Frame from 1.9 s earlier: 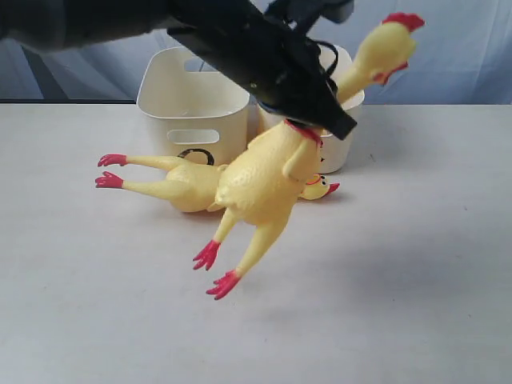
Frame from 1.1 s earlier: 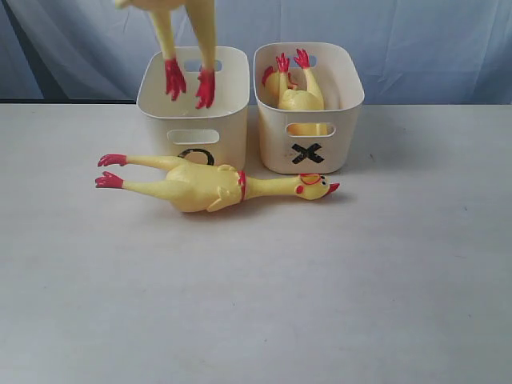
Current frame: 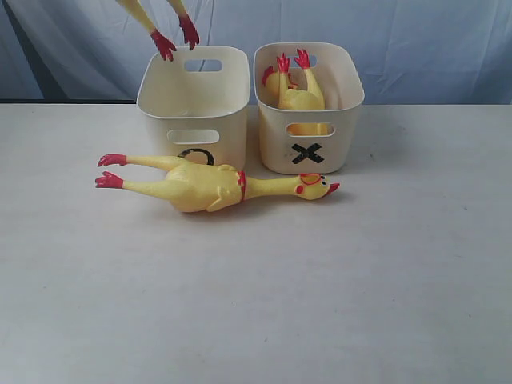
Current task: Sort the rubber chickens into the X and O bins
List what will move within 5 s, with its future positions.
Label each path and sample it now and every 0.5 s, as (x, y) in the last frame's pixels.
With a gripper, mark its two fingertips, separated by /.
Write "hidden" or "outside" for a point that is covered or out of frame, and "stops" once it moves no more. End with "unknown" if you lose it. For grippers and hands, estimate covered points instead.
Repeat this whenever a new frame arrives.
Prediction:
yellow rubber chicken with red comb: (162, 21) (158, 18) (169, 39) (180, 60) (186, 76) (189, 78) (194, 77) stops
robot's left gripper: outside outside outside outside (168, 27)/(178, 20) (161, 36)/(186, 22) (161, 44)/(190, 34) (166, 40)/(191, 31) (174, 20)/(174, 20) (177, 31)/(177, 31) (183, 53)/(183, 53)

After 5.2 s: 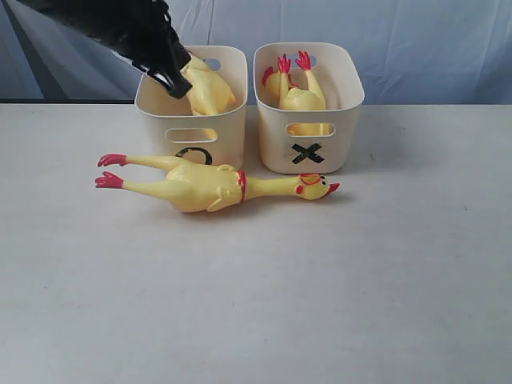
yellow rubber chicken with big eyes: (212, 185) (212, 185) (212, 185) (212, 185) (212, 185) (212, 185) (212, 185) (216, 182) (221, 179) (228, 162) (242, 88)
robot's left gripper: (187, 61)/(187, 61) (248, 124)/(248, 124) (282, 169)/(283, 182) (297, 177)/(299, 216) (286, 170)/(290, 206) (280, 174)/(286, 208) (279, 183)/(281, 197) (274, 188)/(276, 200) (275, 180)/(278, 191) (307, 138)/(312, 150) (327, 11)/(336, 24)

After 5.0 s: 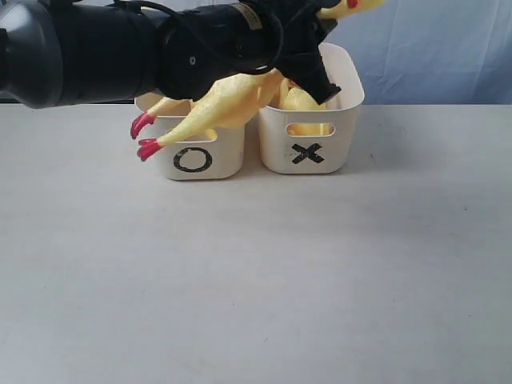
yellow rubber chicken with big eyes: (242, 88) (248, 48) (239, 42) (222, 47) (206, 56) (192, 69) (196, 85) (198, 90) (200, 89) (204, 88) (212, 87)
robot's left gripper: (327, 11)/(336, 24) outside outside outside outside outside outside/(229, 3) outside/(234, 2) outside/(258, 5) outside outside

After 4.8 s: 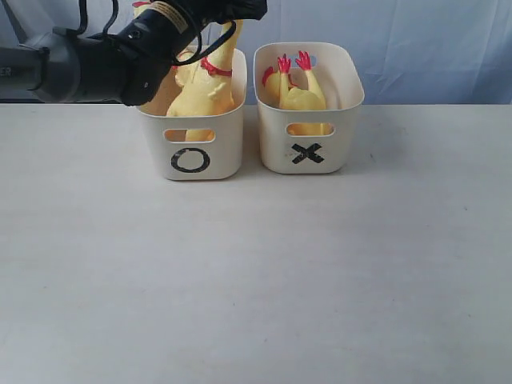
yellow rubber chicken with big eyes: (206, 88) (222, 86) stops
robot's left gripper: outside outside outside (173, 4)/(173, 4) (74, 36)/(74, 36) outside outside outside outside outside outside

